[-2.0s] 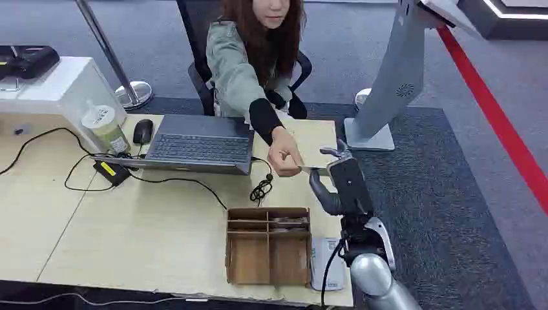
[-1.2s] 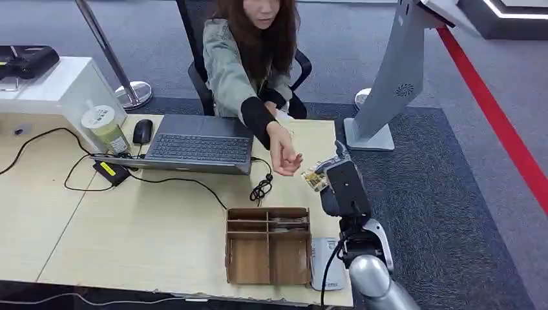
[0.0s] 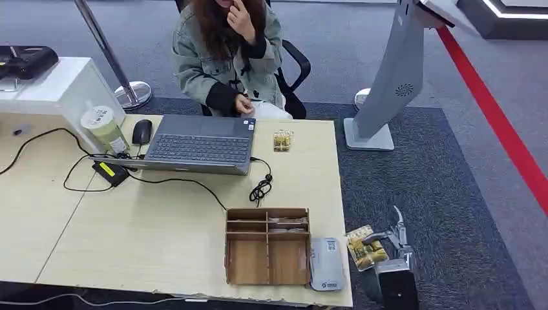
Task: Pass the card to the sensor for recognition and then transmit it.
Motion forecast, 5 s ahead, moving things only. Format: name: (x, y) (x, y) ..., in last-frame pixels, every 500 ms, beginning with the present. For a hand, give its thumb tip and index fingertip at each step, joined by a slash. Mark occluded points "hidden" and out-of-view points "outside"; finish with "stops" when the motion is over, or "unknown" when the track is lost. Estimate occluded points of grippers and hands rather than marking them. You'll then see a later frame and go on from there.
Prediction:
yellow printed card: (366, 247) (353, 259) (347, 267) (343, 272) (352, 262) (367, 231) (365, 186) (364, 154) (352, 137) (334, 132) (314, 128)
robot hand: (369, 252)/(363, 241) (355, 261)/(348, 252) (350, 270)/(343, 262) (347, 274)/(340, 267) (354, 265)/(348, 257) (368, 235)/(362, 224) (370, 190)/(364, 179) (369, 158)/(363, 148) (358, 141)/(352, 131) (338, 138)/(333, 125) (317, 142)/(325, 124)
human hand on the left: (252, 105)/(252, 111) (252, 105)/(253, 111) (251, 107)/(252, 112) (251, 107)/(252, 112) (251, 107)/(252, 112) (252, 107)/(253, 112) (252, 105)/(253, 110) (265, 71)/(270, 78) (305, 102)/(306, 127) (315, 106)/(332, 123) (299, 115)/(312, 126)
human hand on the right: (232, 9)/(234, 0) (255, 5)/(256, 0) outside (246, 7)/(244, 0) (240, 17)/(239, 9) (235, 19)/(235, 11) (235, 19)/(235, 11) (241, 12)/(241, 5) (279, 89)/(277, 95) outside (275, 103)/(279, 109)

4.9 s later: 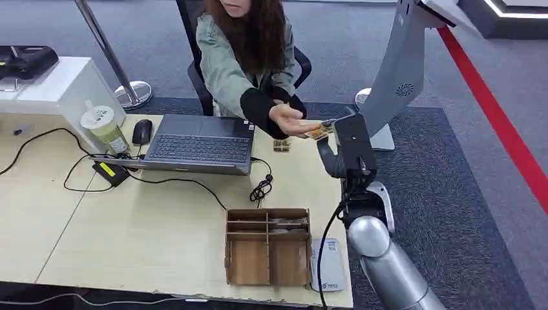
yellow printed card: (321, 130) (287, 121) (279, 139) stops
robot hand: (322, 140)/(324, 123) (299, 148)/(330, 125) (308, 208)/(362, 147) (319, 227)/(371, 179) (329, 245)/(379, 212) (332, 253)/(380, 226) (328, 253)/(375, 228) (323, 255)/(368, 230) (318, 258)/(361, 233) (314, 261)/(353, 236) (311, 260)/(352, 235)
human hand on the left: (302, 115)/(319, 127) (285, 118)/(285, 124) (283, 137)/(277, 144) (268, 127)/(265, 134) (254, 118)/(252, 123) (248, 114)/(247, 119) (248, 114)/(247, 119) (248, 114)/(247, 119) (248, 114)/(247, 119) (248, 114)/(247, 119) (251, 111)/(250, 117)
human hand on the right: (275, 103)/(279, 108) (275, 106)/(281, 115) (270, 109)/(273, 116) (264, 111)/(266, 117) (258, 112)/(259, 118) stops

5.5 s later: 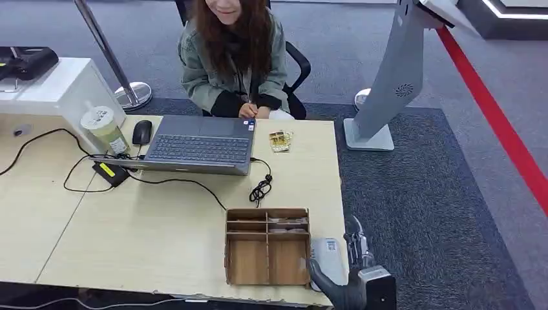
robot hand: (309, 259)/(351, 233) (307, 258)/(345, 221) (307, 258)/(345, 219) (310, 258)/(350, 226) (312, 259)/(354, 231) (312, 259)/(354, 231) (312, 259)/(354, 231) (310, 258)/(351, 227) (303, 257)/(341, 206) (289, 249)/(310, 194) (287, 242)/(298, 208)

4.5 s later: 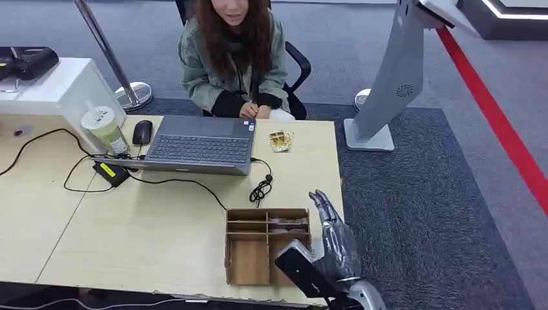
robot hand: (289, 249)/(310, 194) (287, 242)/(298, 208) (284, 237)/(298, 198) (282, 233)/(296, 192) (281, 229)/(294, 189) (281, 228)/(293, 190) (281, 227)/(291, 192) (283, 226)/(289, 209) (285, 224)/(289, 214) (288, 221)/(290, 212) (291, 216)/(294, 207)

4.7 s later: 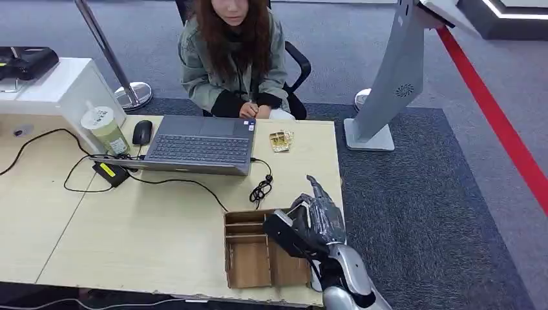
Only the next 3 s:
orange card in clear wrapper: hidden hidden hidden hidden (308, 205) (317, 172) (332, 129)
robot hand: (289, 219)/(291, 210) (293, 215)/(295, 206) (297, 210)/(300, 201) (301, 206)/(304, 197) (313, 200)/(312, 190) (325, 175)/(322, 164) (345, 134)/(338, 122)
human hand on the left: (257, 107)/(256, 114) (257, 106)/(256, 113) (257, 105)/(256, 112) (257, 104)/(256, 111) (252, 86)/(262, 84) (281, 133)/(293, 132) (296, 143)/(306, 140)

